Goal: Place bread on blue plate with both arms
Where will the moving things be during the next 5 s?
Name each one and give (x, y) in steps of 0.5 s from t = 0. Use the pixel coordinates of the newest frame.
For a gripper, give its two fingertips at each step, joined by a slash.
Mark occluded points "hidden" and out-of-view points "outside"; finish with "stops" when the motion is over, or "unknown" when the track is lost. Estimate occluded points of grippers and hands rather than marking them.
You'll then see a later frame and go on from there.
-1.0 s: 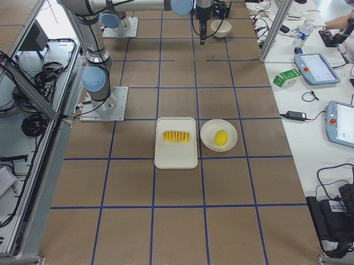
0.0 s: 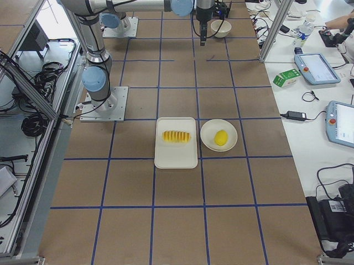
ridged yellow bread: (176, 136) (176, 136) (176, 136) (176, 136) (176, 136) (176, 136) (176, 136) (176, 136) (176, 136) (178, 134) (182, 128)
blue plate: (195, 2) (195, 2) (195, 2) (195, 2) (195, 2) (195, 2) (195, 2) (195, 2) (195, 2) (195, 3) (196, 9)
right gripper: (202, 46)/(202, 44) (204, 50)/(204, 47) (205, 58)/(206, 55) (204, 72)/(205, 69) (203, 87)/(204, 83) (194, 108)/(196, 104) (186, 129)/(187, 124) (184, 134)/(185, 129) (182, 139)/(183, 134) (182, 140)/(183, 135) (186, 132)/(188, 127)

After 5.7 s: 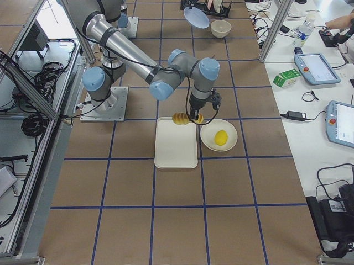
ridged yellow bread: (188, 118) (192, 108) (196, 94) (198, 77) (197, 65) (194, 56) (192, 54) (192, 58) stops
blue plate: (196, 17) (191, 33) (189, 48) (192, 56) stops
right gripper: (192, 121)/(194, 116) (197, 110)/(199, 105) (201, 96)/(203, 92) (203, 79)/(204, 74) (201, 66)/(202, 62) (198, 57)/(199, 54) (195, 56)/(196, 53) (195, 60)/(196, 56) (198, 58)/(199, 54) (201, 54)/(202, 51) (196, 46)/(197, 43)
left gripper: (191, 9)/(189, 8) (188, 25)/(187, 24) (186, 40)/(185, 38) (185, 46)/(184, 44) (185, 41)/(184, 39) outside outside outside outside outside outside

